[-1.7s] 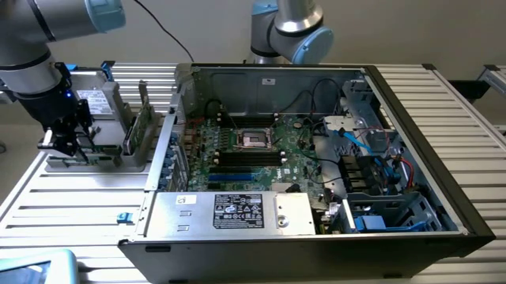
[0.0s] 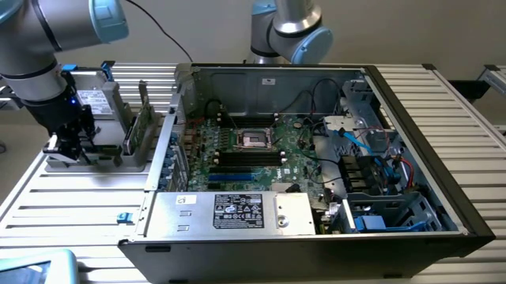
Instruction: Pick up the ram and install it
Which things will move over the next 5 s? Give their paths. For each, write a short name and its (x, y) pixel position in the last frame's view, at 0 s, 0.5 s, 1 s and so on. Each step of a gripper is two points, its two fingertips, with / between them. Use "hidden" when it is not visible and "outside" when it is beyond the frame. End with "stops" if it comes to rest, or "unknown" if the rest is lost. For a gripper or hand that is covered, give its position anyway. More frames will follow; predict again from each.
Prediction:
green RAM stick: (83, 160) (83, 160) (83, 160) (83, 160) (83, 159) (82, 159) (80, 155) (76, 150) (72, 144) (68, 138) (62, 129)
robot gripper: (89, 163)/(96, 152) (90, 164)/(97, 153) (92, 163)/(96, 155) (93, 161)/(95, 158) (93, 160)/(95, 157) (93, 160)/(94, 156) (90, 156)/(92, 153) (87, 150)/(88, 147) (83, 144)/(85, 141) (80, 138)/(81, 135) (74, 130)/(76, 127)

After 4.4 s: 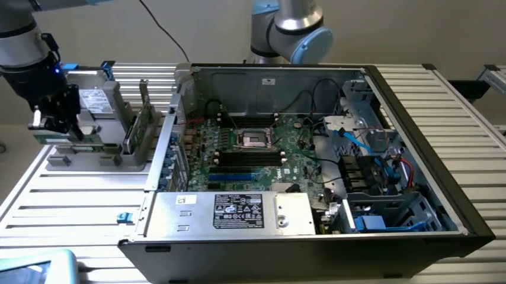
green RAM stick: (69, 140) (63, 131) (59, 123) (58, 116) (61, 109) (67, 104) (72, 99) (78, 95) (83, 95) (89, 94) (96, 87)
robot gripper: (81, 140)/(82, 136) (75, 132)/(77, 129) (71, 123)/(73, 120) (71, 116)/(74, 113) (74, 109)/(77, 106) (80, 104)/(82, 101) (86, 99)/(88, 95) (92, 95)/(94, 92) (97, 95)/(99, 91) (102, 94)/(104, 91) (109, 87)/(111, 84)

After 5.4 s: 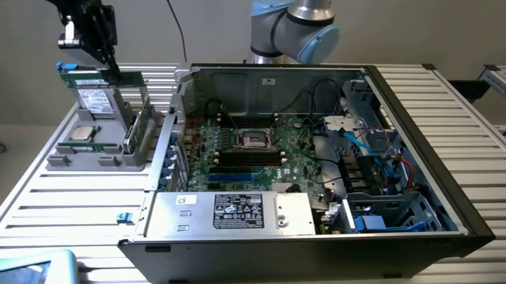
green RAM stick: (102, 80) (116, 79) (129, 78) (143, 78) (158, 77) (171, 77) (185, 77) (199, 77) (213, 78) (228, 80) (241, 84)
robot gripper: (115, 80)/(117, 77) (128, 80)/(131, 77) (142, 80)/(144, 76) (156, 79)/(157, 76) (170, 79)/(171, 76) (183, 79)/(185, 76) (197, 79)/(198, 76) (210, 79)/(211, 76) (223, 79)/(224, 76) (238, 82)/(239, 79) (252, 85)/(252, 82)

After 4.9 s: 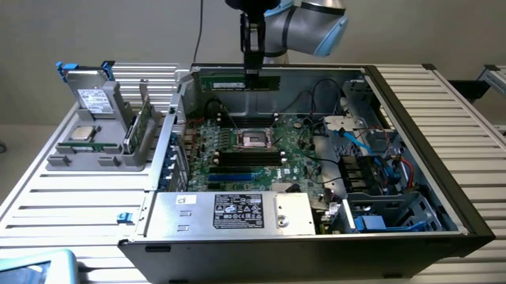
green RAM stick: (240, 83) (244, 88) (246, 91) (247, 92) (247, 92) (247, 93) (247, 94) (248, 96) (249, 100) stops
robot gripper: (251, 84)/(251, 81) (255, 89)/(255, 86) (257, 92)/(257, 89) (258, 93)/(258, 90) (258, 93)/(258, 90) (258, 94)/(258, 90) (258, 95)/(258, 92) (259, 96)/(259, 93) (260, 101)/(260, 98) stops

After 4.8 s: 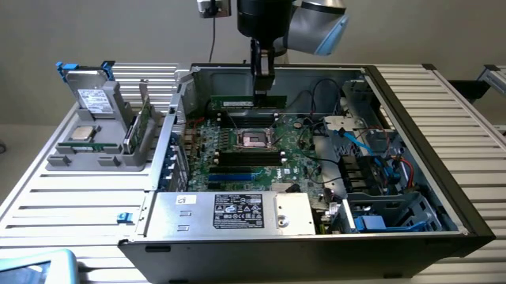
green RAM stick: (248, 103) (248, 103) (249, 105) (249, 107) (250, 110) (250, 114) (250, 117) (250, 120) (250, 122) (250, 125) (250, 127)
robot gripper: (260, 103)/(260, 100) (260, 104)/(260, 101) (260, 105)/(260, 102) (260, 108)/(260, 105) (261, 111)/(261, 108) (261, 115)/(261, 112) (261, 118)/(261, 115) (261, 121)/(261, 118) (261, 123)/(261, 120) (261, 125)/(261, 122) (261, 128)/(261, 125)

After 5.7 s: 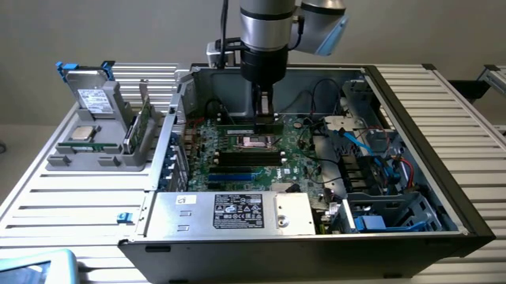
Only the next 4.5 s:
green RAM stick: (250, 130) (250, 132) (250, 134) (250, 136) (251, 138) (251, 142) (251, 145) (251, 146) stops
robot gripper: (261, 131)/(261, 128) (261, 133)/(261, 130) (261, 135)/(261, 132) (262, 137)/(262, 134) (262, 139)/(262, 136) (262, 142)/(262, 139) (262, 146)/(262, 142) (262, 147)/(262, 144) stops

